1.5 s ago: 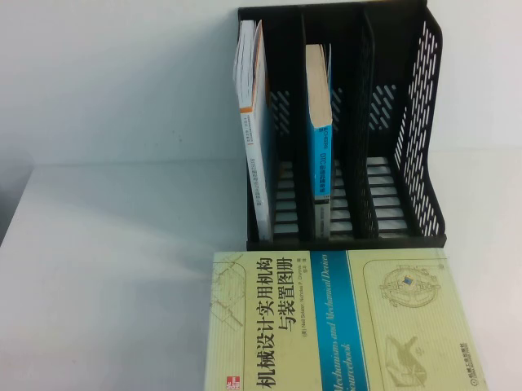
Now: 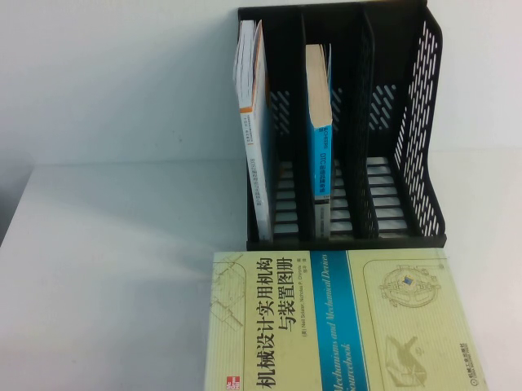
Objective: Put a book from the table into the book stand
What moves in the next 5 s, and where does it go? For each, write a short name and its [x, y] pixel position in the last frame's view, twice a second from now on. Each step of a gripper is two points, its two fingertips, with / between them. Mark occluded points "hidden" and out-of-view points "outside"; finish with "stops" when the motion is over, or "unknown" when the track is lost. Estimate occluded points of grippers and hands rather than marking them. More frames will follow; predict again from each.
yellow-green book with blue spine: [338, 327] [338, 327] [338, 327] [338, 327] [338, 327] [338, 327] [338, 327] [330, 327] [322, 327] [313, 327] [297, 326]
robot's left gripper: outside outside outside outside outside outside [53, 311]/[53, 311] [128, 324]/[128, 324] [129, 319]/[130, 319] [127, 325]/[128, 324] [128, 328]/[133, 323]
robot's right gripper: outside outside outside outside outside outside outside outside [469, 331]/[469, 331] [442, 329]/[442, 329] [416, 345]/[416, 345]

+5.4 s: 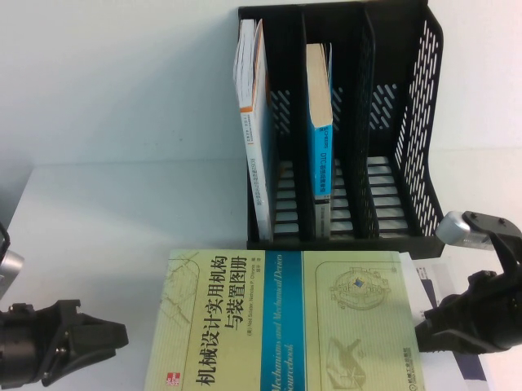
yellow-green book with blue spine: [285, 326] [285, 326] [285, 326] [286, 323] [287, 320] [269, 304] [194, 226] [243, 127] [318, 84] [361, 79] [369, 76]
robot's left gripper: [120, 344]/[129, 334] [128, 364]/[150, 327] [179, 354]/[198, 326] [195, 348]/[213, 329] [197, 338]/[208, 328] [184, 285]/[195, 281] [129, 142]/[141, 138] [140, 7]/outside outside outside outside
robot's right gripper: [412, 343]/[412, 343] [412, 343]/[412, 343] [412, 344]/[412, 344] [415, 347]/[415, 347] [418, 346]/[418, 346] [463, 293]/[463, 293] [509, 316]/[509, 316] [520, 325]/[520, 325] outside outside outside

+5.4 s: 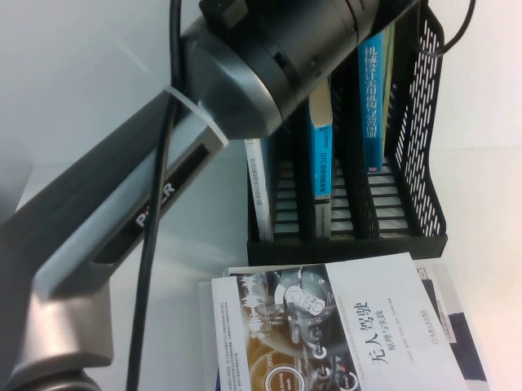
yellow-green book with blue spine: [376, 73] [383, 90] [390, 106] [391, 111] [392, 117] [391, 127] [381, 126] [379, 130] [384, 130] stops
robot's left gripper: outside outside [386, 22]/[407, 19] [373, 25]/[393, 22] [392, 15]/[413, 14] [389, 30]/[410, 29] [367, 44]/[387, 42] [370, 52]/[390, 51] outside outside outside

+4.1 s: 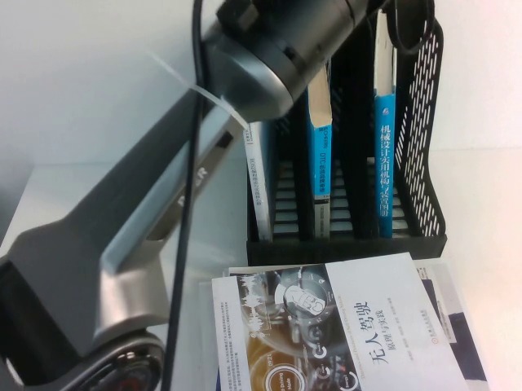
robot's left gripper: outside outside outside [214, 95]/[214, 95] [206, 161]/[206, 161] [106, 196]/[106, 196] outside outside outside outside outside

